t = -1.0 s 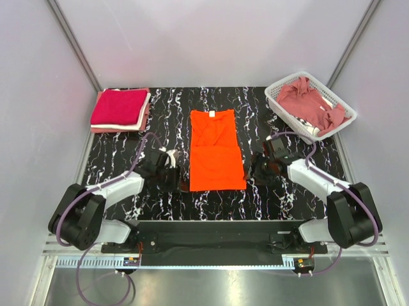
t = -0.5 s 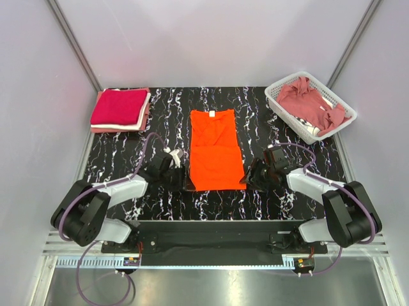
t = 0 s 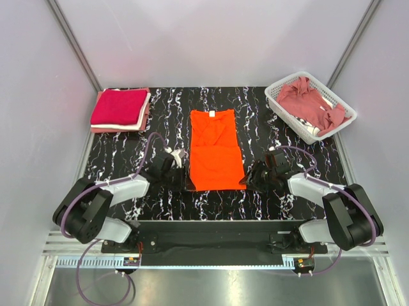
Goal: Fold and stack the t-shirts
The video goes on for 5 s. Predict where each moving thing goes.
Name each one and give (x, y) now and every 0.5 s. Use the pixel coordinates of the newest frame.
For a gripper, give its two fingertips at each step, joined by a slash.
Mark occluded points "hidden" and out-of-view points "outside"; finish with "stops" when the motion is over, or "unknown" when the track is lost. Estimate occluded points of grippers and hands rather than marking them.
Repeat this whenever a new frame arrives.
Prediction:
orange t-shirt: (216, 152) (216, 152) (216, 152) (216, 154) (216, 160) (216, 162) (215, 150) (213, 140) (212, 139) (212, 138) (212, 136)
robot's left gripper: (190, 188)/(195, 188) (189, 189)/(195, 189) (187, 190)/(193, 190) (192, 190)/(192, 190) (193, 195)/(193, 195) (195, 189)/(195, 189) (187, 144)/(187, 144) (186, 122)/(186, 122) (177, 119)/(185, 118) (189, 128)/(193, 128) (187, 125)/(193, 124)
robot's right gripper: (240, 183)/(247, 187) (244, 188)/(244, 188) (244, 188)/(244, 188) (243, 188)/(243, 188) (249, 188)/(249, 188) (254, 177)/(254, 177) (242, 132)/(242, 132) (232, 118)/(232, 118) (232, 113)/(239, 115) (233, 122)/(233, 122) (230, 119)/(231, 119)

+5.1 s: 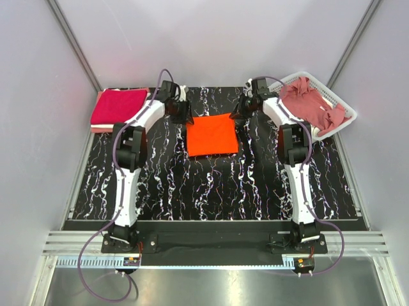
orange t-shirt: (212, 135) (212, 135) (212, 135) (212, 135) (212, 135) (188, 128) (155, 111) (138, 104) (131, 102) (129, 102) (129, 106)
robot's left gripper: (186, 123)/(193, 123) (177, 135)/(187, 133) (181, 139)/(191, 136) (187, 137)/(195, 134) (192, 137)/(192, 137) (175, 119)/(175, 119) (147, 98)/(147, 98) (127, 88)/(127, 88) (112, 88)/(112, 88) (105, 89)/(105, 89) (94, 101)/(114, 104)
robot's right gripper: (230, 117)/(231, 118) (235, 124)/(240, 127) (239, 138)/(244, 140) (239, 136)/(244, 139) (240, 137)/(246, 140) (241, 138)/(246, 141) (240, 137)/(246, 140) (239, 131)/(246, 133) stops

